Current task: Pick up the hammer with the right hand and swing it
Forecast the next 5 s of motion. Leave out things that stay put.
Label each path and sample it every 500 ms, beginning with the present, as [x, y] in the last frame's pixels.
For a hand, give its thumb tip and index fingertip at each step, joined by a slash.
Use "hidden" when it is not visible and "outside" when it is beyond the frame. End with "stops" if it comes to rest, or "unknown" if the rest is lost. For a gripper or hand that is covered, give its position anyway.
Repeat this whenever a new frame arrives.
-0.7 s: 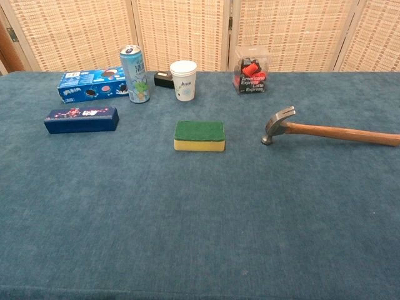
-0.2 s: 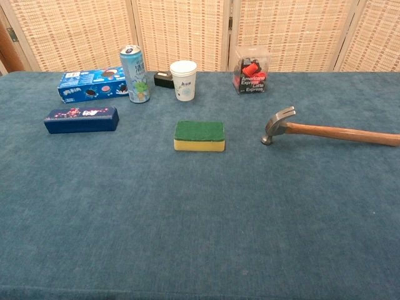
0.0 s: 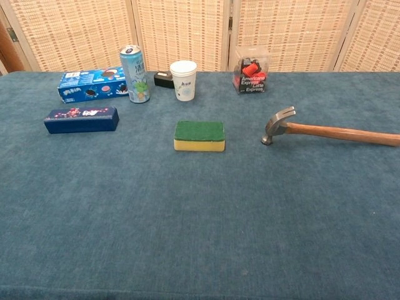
claw hammer with wooden handle: [329, 131] [329, 131] [329, 131] [329, 131] [329, 131] [326, 131] [329, 124] [326, 116] [317, 92] [297, 80] [282, 89]
right robot hand: outside outside outside [338, 126]/[316, 94] [313, 138]/[298, 117] [306, 136]/[294, 116] [306, 126]/[296, 119] [303, 119]/[294, 116] [297, 94]/[287, 98] [278, 84]/[268, 88] [258, 95]/[248, 98]

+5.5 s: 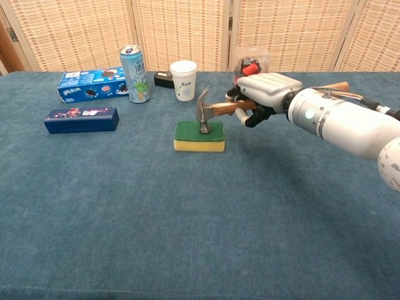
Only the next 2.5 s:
claw hammer with wooden handle: [269, 101] [267, 89] [276, 95] [301, 70] [339, 90] [340, 125]
right robot hand: [238, 111]/[230, 112] [239, 95]/[231, 98] [247, 102]/[239, 104] [278, 72]/[268, 75] [318, 94]/[309, 92] [350, 104]/[341, 57]

